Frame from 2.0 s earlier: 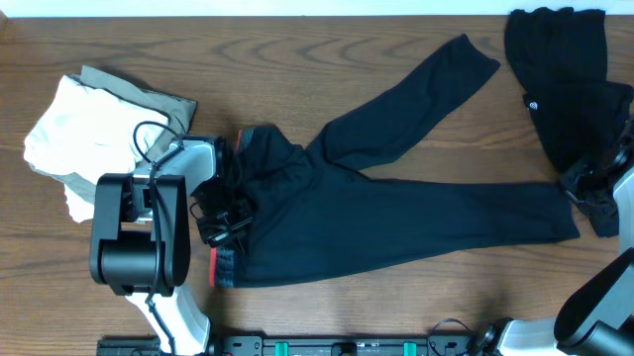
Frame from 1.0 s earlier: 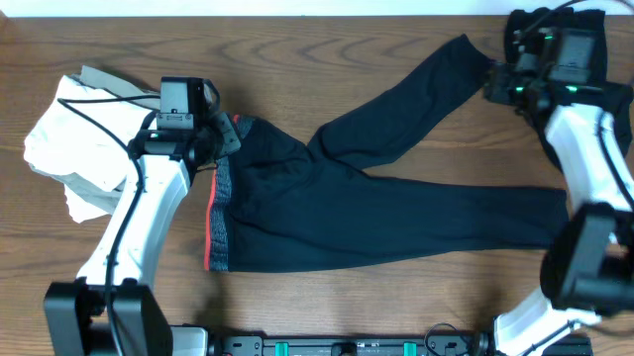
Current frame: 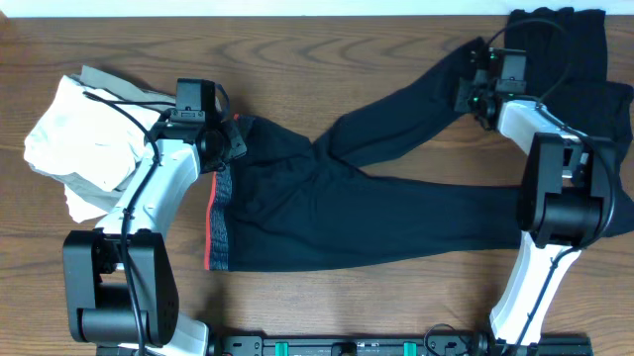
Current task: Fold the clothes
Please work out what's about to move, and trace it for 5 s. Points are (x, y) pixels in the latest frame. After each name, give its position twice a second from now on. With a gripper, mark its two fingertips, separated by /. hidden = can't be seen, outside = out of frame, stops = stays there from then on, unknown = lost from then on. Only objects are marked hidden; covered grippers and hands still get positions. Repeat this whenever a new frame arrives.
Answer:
robot's left gripper: (226, 151)/(241, 144) (226, 139)/(245, 130) (245, 126)/(263, 117) (264, 124)/(281, 119) (247, 123)/(259, 119) (226, 125)/(238, 119) (244, 130)/(256, 125) stops
robot's right gripper: (460, 92)/(477, 94) (495, 96)/(513, 101) (478, 84)/(501, 88) (497, 63)/(526, 67) (495, 70)/(524, 74) (485, 50)/(512, 55) (462, 59)/(487, 68) (467, 61)/(476, 65) (464, 61)/(464, 61) outside outside

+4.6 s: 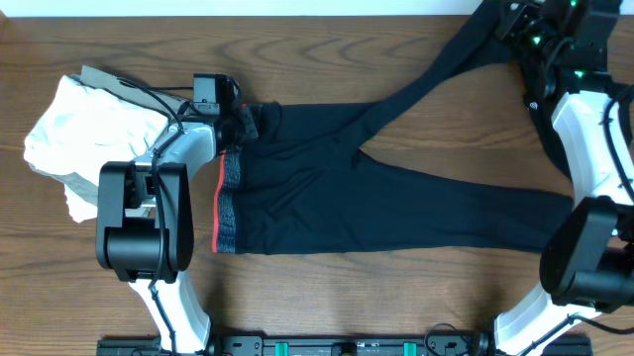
dark leggings with red waistband: (367, 177) (367, 179) (367, 181) (367, 182) (368, 183) (373, 183) (378, 183) stops
robot's right gripper: (502, 1)/(502, 1) (477, 1)/(477, 1) (543, 72)/(547, 75) (485, 36)/(497, 42) (461, 62)/(475, 71) (464, 64)/(464, 64) (555, 75)/(556, 75) (549, 123)/(553, 127) (500, 113)/(518, 120) (494, 119)/(510, 125) (489, 122)/(508, 128)

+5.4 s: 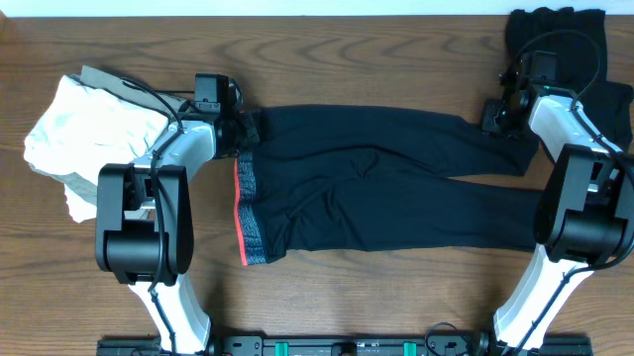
dark leggings with red waistband: (380, 183) (381, 181) (383, 179) (385, 177) (385, 178) (383, 177) (367, 171) (357, 167) stops
robot's left gripper: (248, 141)/(260, 136) (248, 141)/(260, 136) (248, 141)/(260, 136) (248, 141)/(260, 137) (250, 140)/(264, 135) (249, 130)/(256, 128) (219, 119)/(226, 116) (207, 110)/(213, 108) (202, 121)/(221, 114) (203, 175)/(234, 162) (209, 236)/(237, 223)
robot's right gripper: (482, 122)/(501, 126) (495, 125)/(495, 125) (514, 69)/(514, 69) (587, 83)/(587, 83) (599, 99)/(599, 99) (594, 101)/(594, 101) (589, 74)/(589, 74) (551, 74)/(554, 75) (563, 91)/(573, 96) (554, 150)/(566, 156) (563, 165)/(572, 171)

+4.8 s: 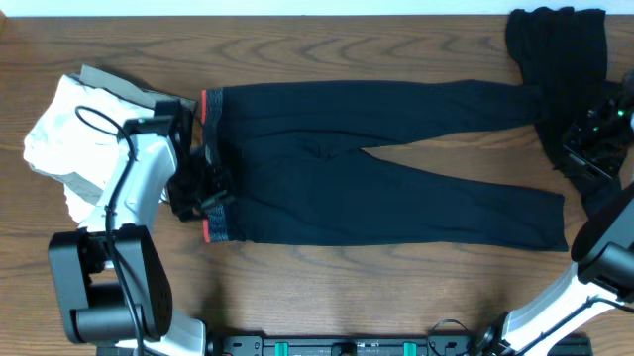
dark leggings with red waistband: (361, 166) (361, 166) (361, 166) (361, 166) (361, 166) (356, 170) (352, 174) stops
robot's left gripper: (208, 217)/(236, 205) (214, 256)/(237, 236) (222, 249)/(237, 223) (217, 248)/(230, 222) (216, 236)/(217, 233) (210, 243)/(210, 242) (188, 230)/(188, 229) (187, 230)/(187, 229) (187, 230)/(188, 229) (187, 230)/(188, 229) (192, 241)/(193, 240)
robot's right gripper: (558, 167)/(566, 172) (572, 153)/(582, 160) (558, 159)/(568, 165) (558, 158)/(568, 164) (558, 158)/(568, 164) (560, 162)/(570, 168) (551, 213)/(559, 220) (538, 248)/(544, 255) (541, 257)/(549, 268) (545, 260)/(545, 260) (550, 243)/(550, 243)

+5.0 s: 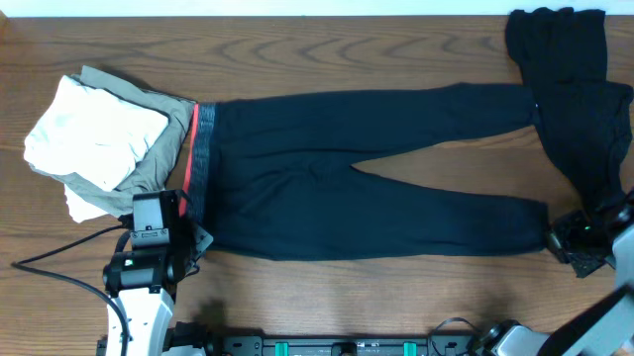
dark leggings with red waistband: (349, 176) (338, 184) (361, 169) (362, 161) (354, 155) (349, 152) (346, 152) stops
robot's left gripper: (192, 241)/(193, 240) (172, 243)/(173, 242) (167, 199)/(167, 198) (177, 164)/(178, 163) (179, 154)/(180, 153) (187, 147)/(187, 146) (189, 138)/(191, 136) (180, 130)/(193, 118) (200, 178)/(214, 166) stops
robot's right gripper: (550, 243)/(550, 243) (585, 223)/(585, 223) (597, 201)/(597, 201) (580, 149)/(580, 149) (557, 118)/(557, 118) (545, 93)/(545, 93) (527, 87)/(532, 92) (511, 88)/(530, 102) (514, 102)/(542, 118) (514, 118)/(542, 135) (504, 112)/(523, 125)

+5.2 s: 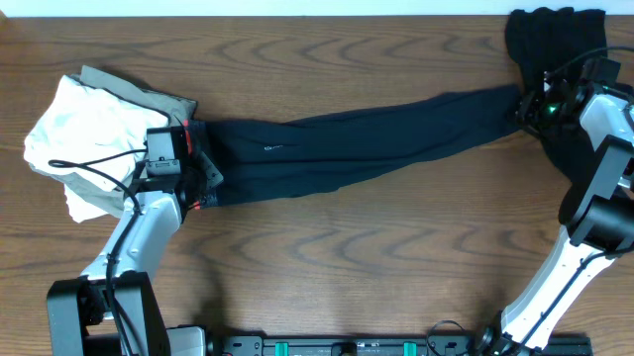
dark leggings with red waistband: (341, 151) (379, 149) (401, 151) (393, 153) (384, 152) stops
robot's left gripper: (200, 180)/(215, 168) (210, 171)/(218, 165) (209, 170)/(218, 164) (210, 177)/(218, 170) (210, 179)/(219, 172) (211, 180)/(219, 174) (210, 180)/(219, 174) (210, 181)/(219, 174) (211, 182)/(219, 175) (218, 181)/(243, 170) (248, 164)/(278, 159)
robot's right gripper: (507, 116)/(515, 121) (521, 126)/(521, 126) (602, 122)/(602, 122) (503, 121)/(503, 121) (429, 147)/(433, 146) (425, 160)/(442, 155) (432, 162)/(452, 158) (434, 155)/(439, 155) (404, 124)/(425, 125) (443, 132)/(462, 136) (475, 131)/(497, 135)

